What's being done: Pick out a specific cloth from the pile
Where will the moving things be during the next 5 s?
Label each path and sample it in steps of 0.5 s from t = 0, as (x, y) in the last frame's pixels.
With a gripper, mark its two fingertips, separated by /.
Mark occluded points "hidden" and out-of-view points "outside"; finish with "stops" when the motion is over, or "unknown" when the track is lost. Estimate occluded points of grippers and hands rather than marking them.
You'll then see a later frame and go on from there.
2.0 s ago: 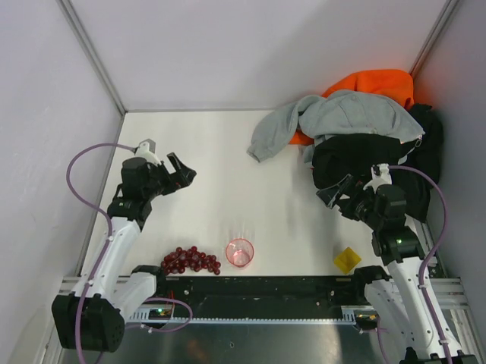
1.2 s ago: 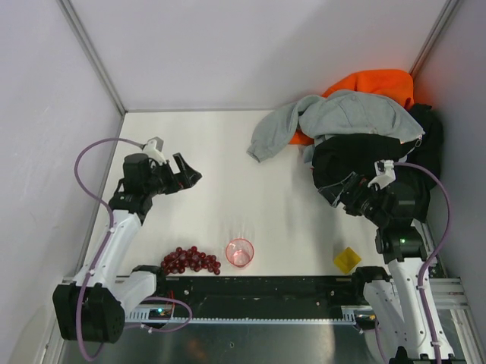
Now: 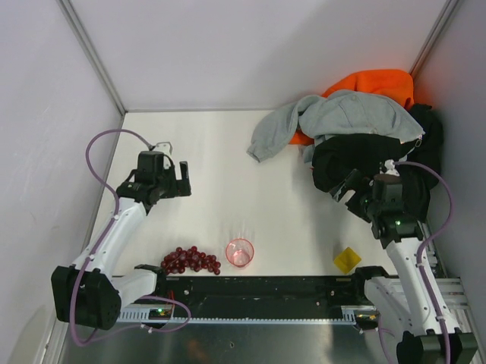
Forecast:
black cloth: (384, 162) (382, 163) (383, 162) (381, 154) (381, 139) (382, 148) (382, 149) (383, 149) (386, 150) (388, 151) (390, 153)
grey hoodie: (336, 121) (336, 121) (336, 121) (331, 121) (320, 120) stops
robot's left gripper: (164, 190)/(190, 188) (164, 190)/(190, 188) (164, 190)/(190, 188) (164, 190)/(190, 188) (164, 190)/(190, 188) (164, 190)/(190, 188) (164, 190)/(190, 188) (165, 190)/(191, 187) (169, 186)/(194, 182) (177, 178)/(200, 177) (192, 180)/(215, 181)
robot's right gripper: (331, 191)/(352, 204) (330, 179)/(349, 192) (341, 181)/(341, 181) (354, 152)/(354, 152) (389, 93)/(389, 93) (368, 125)/(368, 125) (361, 130)/(363, 133) (361, 123)/(377, 137) (359, 146)/(378, 160) (347, 173)/(365, 187) (324, 179)/(346, 190)

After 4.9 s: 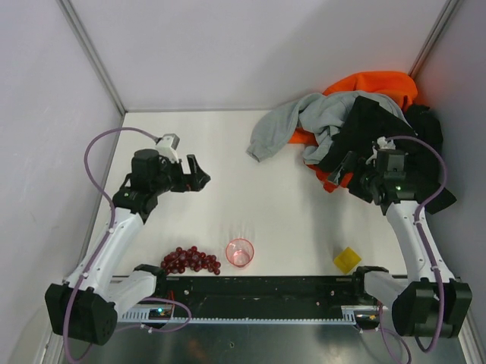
black cloth: (390, 152) (391, 153) (392, 152) (392, 152) (392, 152) (391, 152) (388, 140) (387, 140) (388, 147) stops
grey hoodie: (320, 122) (320, 122) (320, 122) (320, 122) (319, 122) (312, 120) (317, 112) (320, 112) (320, 118) (321, 119) (323, 120)
robot's left gripper: (187, 177)/(209, 178) (193, 183)/(217, 184) (193, 184)/(217, 184) (194, 184)/(218, 184) (195, 184)/(219, 185) (196, 184)/(219, 185) (196, 185)/(220, 185) (197, 185)/(221, 186) (197, 186)/(221, 187) (199, 174)/(222, 176) (199, 172)/(222, 174)
robot's right gripper: (329, 178)/(350, 189) (319, 177)/(340, 189) (316, 155)/(337, 168) (310, 150)/(330, 163) (320, 158)/(325, 161) (330, 145)/(330, 145) (374, 101)/(375, 102) (385, 103)/(386, 104) (376, 128)/(377, 129) (372, 127)/(378, 133) (373, 132)/(390, 148)

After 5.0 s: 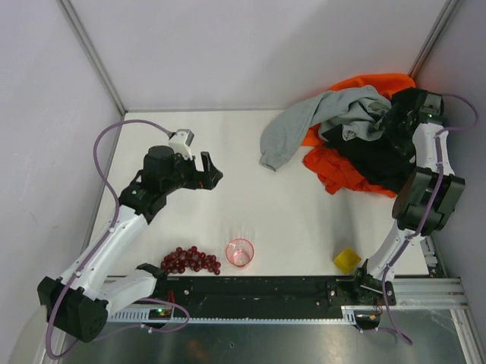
robot's left gripper: (199, 172)/(222, 174) (198, 175)/(221, 177) (204, 180)/(227, 182) (217, 172)/(238, 172) (239, 167)/(259, 167) (263, 172)/(283, 173) (285, 180)/(304, 179) (305, 184)/(323, 179) (320, 187)/(338, 179) (336, 183)/(350, 174) (345, 178)/(346, 177)
robot's right gripper: (373, 132)/(389, 148) (378, 128)/(398, 146) (341, 145)/(360, 156) (333, 160)/(334, 160) (355, 143)/(355, 143) (367, 147)/(367, 147) (367, 152)/(367, 152) stops

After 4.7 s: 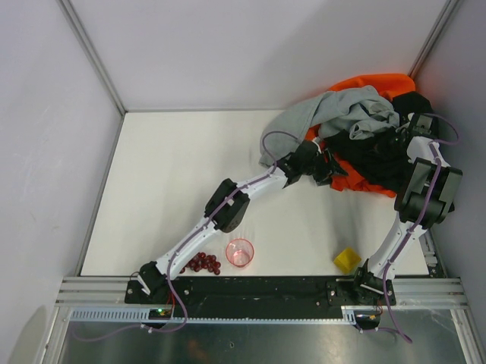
red-orange cloth: (348, 172) (348, 172) (348, 172) (349, 172) (346, 172) (294, 169) (275, 198) (282, 194) (286, 193) (291, 193) (295, 196)
robot's left gripper: (339, 181)/(348, 175) (345, 178)/(345, 178) (336, 175)/(336, 175) (334, 165)/(334, 165) (333, 137)/(333, 137) (319, 113)/(319, 113) (296, 172)/(307, 176) (261, 182)/(284, 190) (258, 190)/(280, 201) (268, 199)/(280, 206) (275, 202)/(275, 202)
robot's right gripper: (366, 153)/(366, 153) (366, 153)/(366, 153) (366, 152)/(366, 152) (366, 153)/(366, 153) (366, 155)/(366, 155) (365, 160)/(365, 160) (364, 163)/(364, 163) (363, 165)/(363, 165) (361, 166)/(361, 166) (357, 164)/(363, 170) (354, 154)/(370, 168)

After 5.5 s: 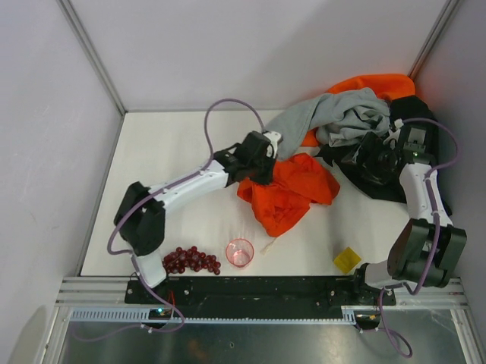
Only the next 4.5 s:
red-orange cloth: (288, 190) (240, 160) (173, 134) (176, 143) (174, 172) (175, 183) stops
robot's left gripper: (272, 179)/(272, 179) (230, 138)/(230, 138) (171, 103)/(171, 103) (160, 109)/(160, 109) (160, 153)/(160, 153) (174, 183)/(175, 183) (165, 174)/(180, 163) (157, 165)/(179, 154) (175, 179)/(200, 178) (175, 185)/(201, 189)
robot's right gripper: (344, 161)/(363, 174) (338, 172)/(358, 184) (338, 175)/(358, 186) (338, 175)/(358, 186) (336, 179)/(356, 190) (334, 183)/(354, 194) (335, 182)/(355, 193) (333, 182)/(353, 192) (324, 191)/(347, 199) (321, 195)/(346, 198)

